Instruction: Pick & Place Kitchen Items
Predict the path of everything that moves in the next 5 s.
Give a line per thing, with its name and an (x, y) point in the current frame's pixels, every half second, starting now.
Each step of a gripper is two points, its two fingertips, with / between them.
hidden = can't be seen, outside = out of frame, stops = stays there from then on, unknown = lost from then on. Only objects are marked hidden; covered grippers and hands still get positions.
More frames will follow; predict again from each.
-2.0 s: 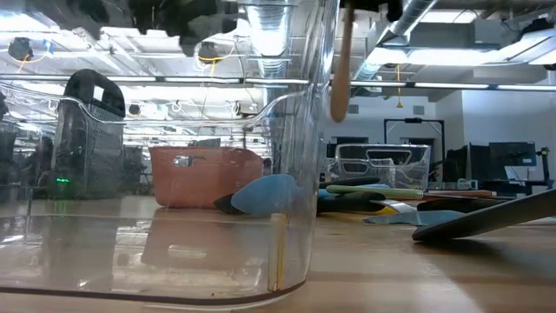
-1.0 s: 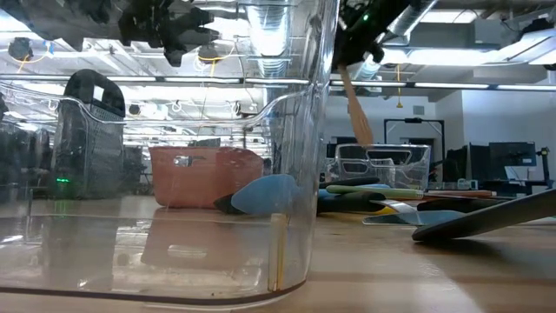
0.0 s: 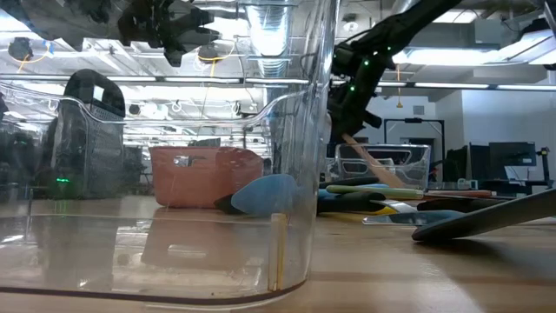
wooden spoon: (369, 160) (367, 163) (361, 175) stops
robot's left gripper: (221, 29)/(219, 15) (221, 29)/(219, 15) (221, 30)/(219, 16) (221, 32)/(218, 19) (220, 39)/(218, 24) (216, 41)/(211, 25) (214, 40)/(209, 23) stops
robot's right gripper: (331, 145)/(335, 146) (329, 150)/(334, 151) (329, 144)/(338, 146) (336, 110)/(338, 111) (314, 93)/(314, 93) (320, 72)/(320, 72) (363, 50)/(363, 50) (417, 10)/(417, 10) (429, 35)/(429, 35) (430, 49)/(430, 49) (429, 46)/(429, 46)

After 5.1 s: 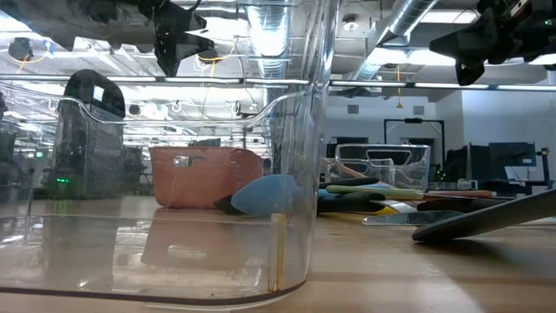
robot's left gripper: (215, 36)/(210, 19) (216, 35)/(210, 18) (216, 35)/(210, 18) (219, 18)/outside (219, 8)/outside (219, 7)/outside (219, 6)/outside (219, 4)/outside (219, 2)/outside outside outside

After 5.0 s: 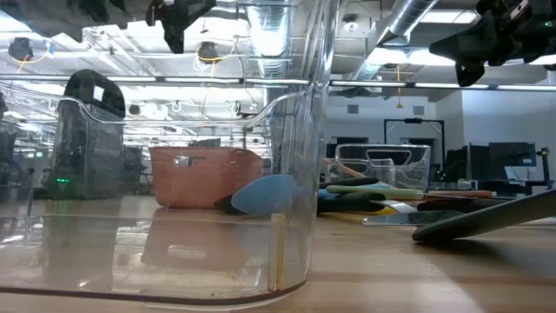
robot's left gripper: outside (263, 2)/outside outside (360, 10)/(363, 5) (352, 85)/(355, 81) (332, 124)/(334, 120) (335, 123)/(340, 116) (380, 51)/(382, 48) (390, 89)/(392, 85) (320, 130)/(323, 129) (305, 152)/(310, 151)

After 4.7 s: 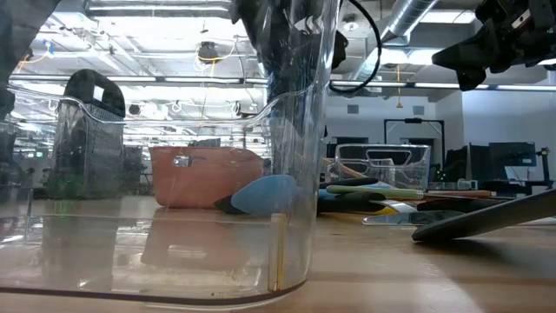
black spatula: (295, 191) (295, 191) (295, 191) (295, 191) (295, 191) (290, 193) (289, 191) (291, 158) (300, 101) (308, 74) (316, 46)
robot's left gripper: (319, 132)/(321, 131) (300, 159)/(305, 158) (294, 172)/(301, 172) (295, 172)/(303, 171) (295, 175)/(302, 174) (278, 195)/(285, 195) (283, 194)/(287, 194) (292, 162)/(293, 161) (302, 77)/(303, 77) (328, 40)/(329, 39) (331, 37)/(331, 36)
robot's right gripper: (431, 60)/(431, 60) (431, 60)/(431, 60) (431, 60)/(431, 60) (431, 60)/(431, 60) (431, 60)/(431, 60) (431, 60)/(431, 60) (431, 60)/(431, 60) (431, 60)/(431, 60) (431, 59)/(431, 59) (423, 39)/(423, 40) (390, 24)/(386, 36)

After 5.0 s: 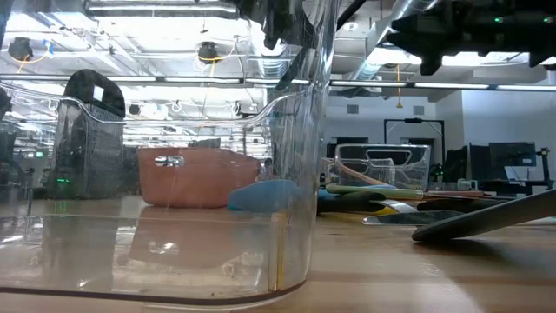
black spatula: (316, 46) (316, 46) (316, 46) (316, 46) (320, 44) (339, 44) (351, 66) (354, 95) (363, 130) (372, 159) (375, 173)
robot's left gripper: (331, 37)/(331, 36) (331, 36)/(332, 35) (332, 35)/(332, 34) (331, 36)/(332, 35) (327, 38)/(330, 36) (295, 19)/(298, 15) (262, 20)/(265, 16) (256, 40)/(259, 37) stops
robot's right gripper: (390, 24)/(386, 36) (364, 14)/(360, 30) (332, 10)/(331, 25) (332, 11)/(332, 16) (331, 13)/(331, 18) (347, 22)/(347, 26) (347, 45)/(350, 48) (342, 90)/(345, 92) (346, 128)/(349, 130) (353, 155)/(356, 156) (349, 152)/(361, 157)

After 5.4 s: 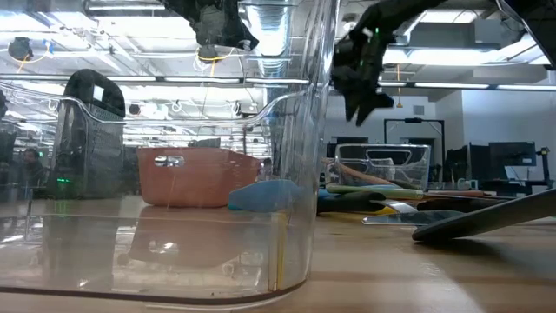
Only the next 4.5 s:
robot's right gripper: (348, 118)/(356, 123) (363, 63)/(363, 63) outside (377, 34)/(377, 34) (376, 67)/(376, 67) (367, 87)/(367, 87) (396, 106)/(396, 106) (415, 109)/(415, 109) (429, 166)/(420, 171) (450, 208)/(429, 209)

